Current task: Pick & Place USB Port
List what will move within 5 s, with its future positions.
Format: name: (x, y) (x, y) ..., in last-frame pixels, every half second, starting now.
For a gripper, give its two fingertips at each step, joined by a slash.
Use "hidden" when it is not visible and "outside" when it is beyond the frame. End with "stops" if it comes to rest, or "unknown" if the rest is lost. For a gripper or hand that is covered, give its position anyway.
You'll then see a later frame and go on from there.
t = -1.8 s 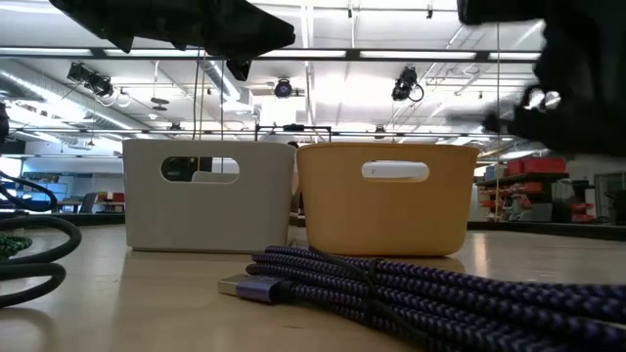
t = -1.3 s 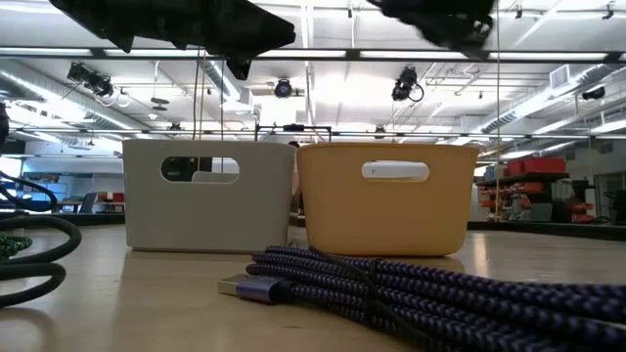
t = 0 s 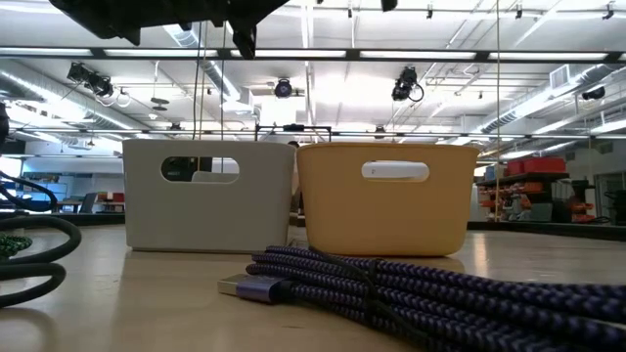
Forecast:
black coiled cable: hidden (309, 3) (289, 6) (286, 10) (269, 54) (244, 125) (223, 182) hidden hidden hidden hidden
robot's left gripper: outside outside outside outside (289, 54)/(289, 52) (261, 96)/(261, 91) (246, 116)/(246, 96) (249, 115)/(249, 95) stops
robot's right gripper: outside outside outside outside outside outside outside outside outside outside (357, 70)/(339, 121)

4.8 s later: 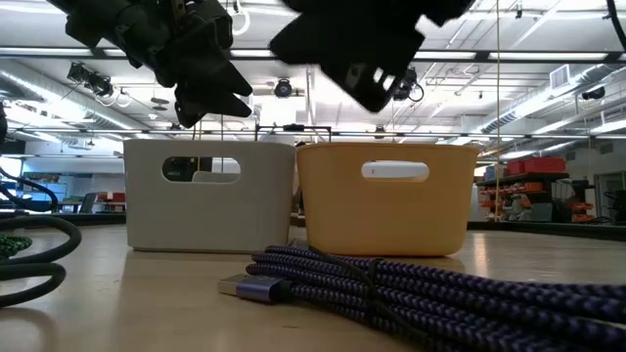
purple braided USB cable: (445, 298) (445, 298) (445, 298) (445, 298) (445, 298) (445, 298) (427, 298) (395, 237) (363, 81) (368, 34) (379, 107)
robot's right gripper: (303, 11)/(294, 58) (405, 97)/(381, 145) (409, 82)/(386, 131) (362, 16)/(341, 82) (412, 184)/(395, 208) (454, 211)/(441, 233) (461, 326)/(446, 331) outside (342, 40)/(342, 40) (363, 32)/(363, 32) (390, 116)/(390, 116)

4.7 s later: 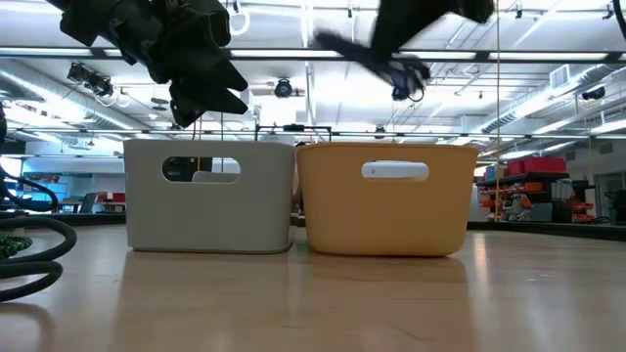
purple braided USB cable: (377, 62) (381, 146) hidden hidden hidden hidden hidden hidden hidden hidden hidden
green braided USB cable: (8, 245) (8, 245) (8, 245) (8, 245) (8, 245) (8, 245) (5, 245) (10, 244) (20, 149) (64, 71) (132, 46)
robot's left gripper: (247, 110)/(246, 88) (247, 110)/(246, 88) (247, 110)/(246, 88) (228, 98)/(219, 70) outside outside outside outside outside outside outside
robot's right gripper: (373, 62)/(373, 62) (384, 145)/(385, 145) (368, 154)/(382, 156) (353, 102)/(363, 107) (350, 90)/(359, 95) (342, 84)/(352, 90) (342, 84)/(351, 90) (340, 83)/(350, 89) (340, 83)/(350, 89) (330, 75)/(340, 82) (312, 58)/(322, 67)

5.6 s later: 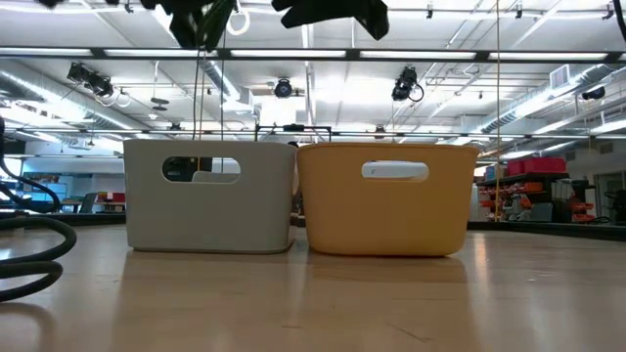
green braided USB cable: (213, 16) (228, 22) (240, 25) (240, 19) (233, 17) (225, 14) (231, 21) (241, 23) (263, 29) (312, 45) (362, 62)
robot's left gripper: outside (250, 3)/outside outside outside outside outside outside outside outside outside outside
robot's right gripper: (276, 11)/(285, 25) outside outside outside outside outside outside outside outside outside (330, 3)/(330, 3)

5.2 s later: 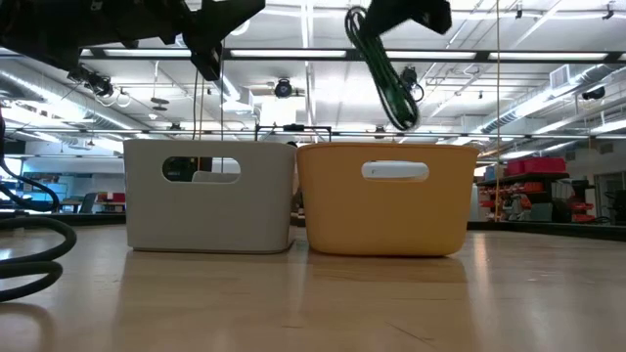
black coiled cable: (21, 259) (21, 259) (21, 259) (21, 259) (21, 259) (21, 259) (21, 259) (21, 259) (28, 258) (38, 247) (47, 113)
robot's left gripper: (267, 0)/outside outside (266, 8)/outside (266, 9)/outside (198, 42)/outside outside outside outside outside outside outside
robot's right gripper: (362, 36)/(362, 36) (366, 85)/(366, 85) (387, 142)/(391, 144) (365, 138)/(377, 144) (362, 136)/(373, 141) (357, 130)/(367, 137) (354, 128)/(365, 135) stops

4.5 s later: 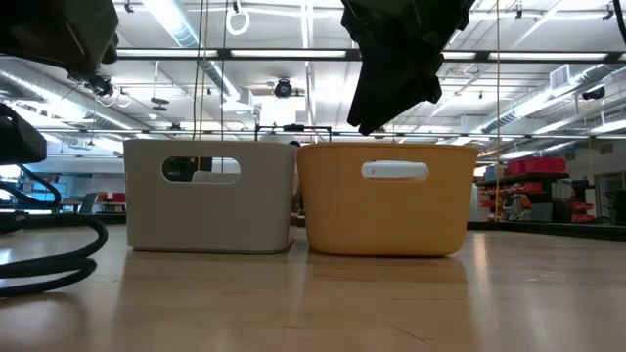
black coiled cable: (37, 256) (46, 122) (142, 107) (232, 110) (229, 157) (213, 178) hidden hidden hidden hidden hidden
robot's left gripper: outside outside outside (246, 114)/(246, 112) (239, 168)/(240, 167) (231, 174)/(239, 162) (254, 130)/(254, 114) (193, 47)/(183, 25) (157, 16)/outside (151, 66)/(133, 51) (145, 65)/(131, 51)
robot's right gripper: (351, 126)/(362, 134) (351, 126)/(362, 133) (347, 123)/(358, 131) (346, 122)/(357, 130) (346, 121)/(356, 130) (345, 121)/(356, 130) (335, 116)/(346, 124) (383, 67)/(389, 77) outside outside/(487, 18) (530, 10)/(509, 31)

